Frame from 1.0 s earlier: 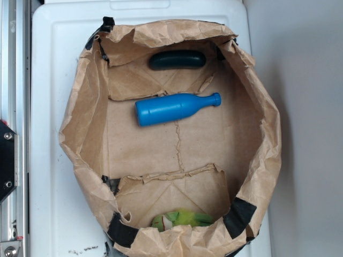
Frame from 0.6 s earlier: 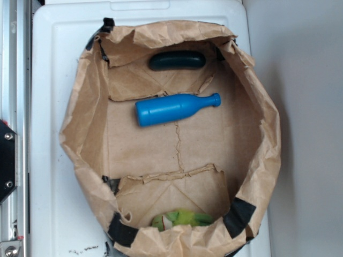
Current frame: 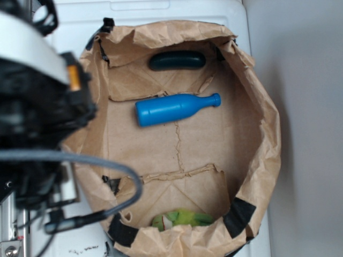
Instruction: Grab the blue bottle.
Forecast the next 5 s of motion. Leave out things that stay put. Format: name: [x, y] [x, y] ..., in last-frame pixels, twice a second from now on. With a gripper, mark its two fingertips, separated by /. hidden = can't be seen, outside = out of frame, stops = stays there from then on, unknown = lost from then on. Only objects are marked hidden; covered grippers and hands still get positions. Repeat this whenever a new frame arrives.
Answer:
black robot gripper: [71, 183]/[60, 86] [131, 177]/[121, 86] [128, 195]/[117, 94] [135, 190]/[125, 91] [169, 165]/[160, 80] [165, 155]/[155, 82] [163, 151]/[153, 83] [158, 145]/[150, 82] [147, 131]/[138, 69] [156, 142]/[147, 86] [151, 133]/[145, 99]

